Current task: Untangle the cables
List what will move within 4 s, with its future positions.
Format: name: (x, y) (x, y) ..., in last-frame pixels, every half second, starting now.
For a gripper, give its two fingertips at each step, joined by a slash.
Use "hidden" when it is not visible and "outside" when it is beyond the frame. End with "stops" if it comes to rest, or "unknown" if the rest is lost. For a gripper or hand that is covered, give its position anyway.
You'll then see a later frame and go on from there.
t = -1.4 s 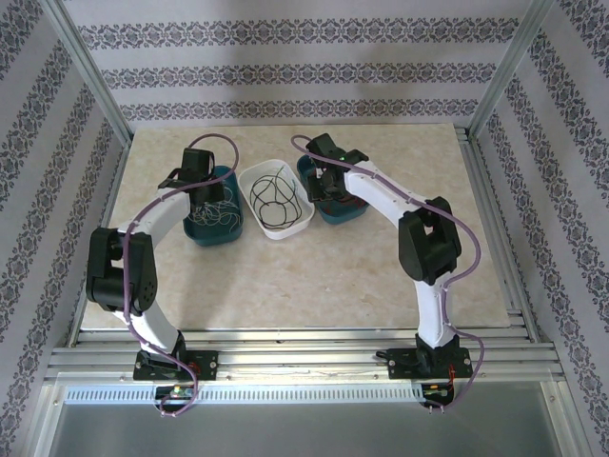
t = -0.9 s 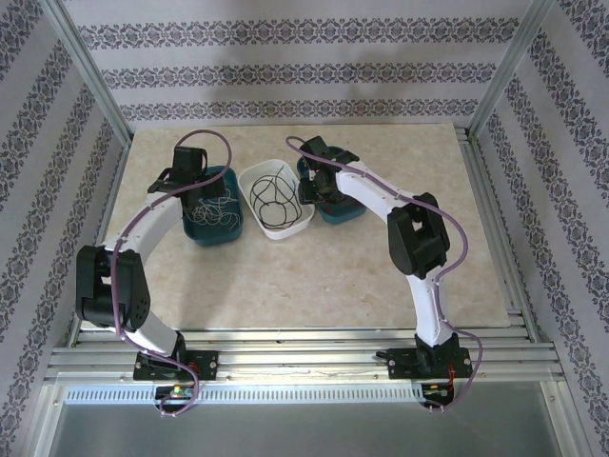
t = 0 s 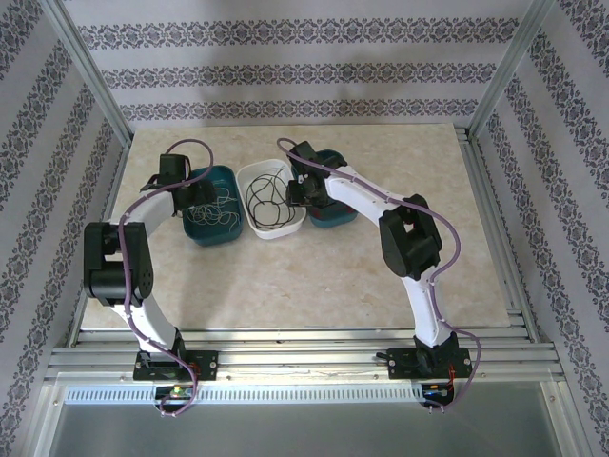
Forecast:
teal bin with white cable: (212, 206) (216, 204) (222, 199) stops
white bin with black cable: (270, 199) (273, 199) (280, 197) stops
robot's left gripper: (181, 202)/(207, 193) (189, 201)/(213, 193) (197, 195)/(220, 187) (193, 187)/(221, 178) (160, 202)/(193, 193) (157, 235)/(192, 230) (171, 215)/(204, 215) (179, 219)/(211, 221) (183, 205)/(214, 207)
robot's right gripper: (293, 201)/(307, 201) (290, 199)/(305, 200) (298, 199)/(315, 200) (315, 184)/(340, 187) (390, 202)/(425, 211) (405, 219)/(441, 226) (415, 222)/(449, 230) (405, 216)/(438, 221) (399, 210)/(432, 213)

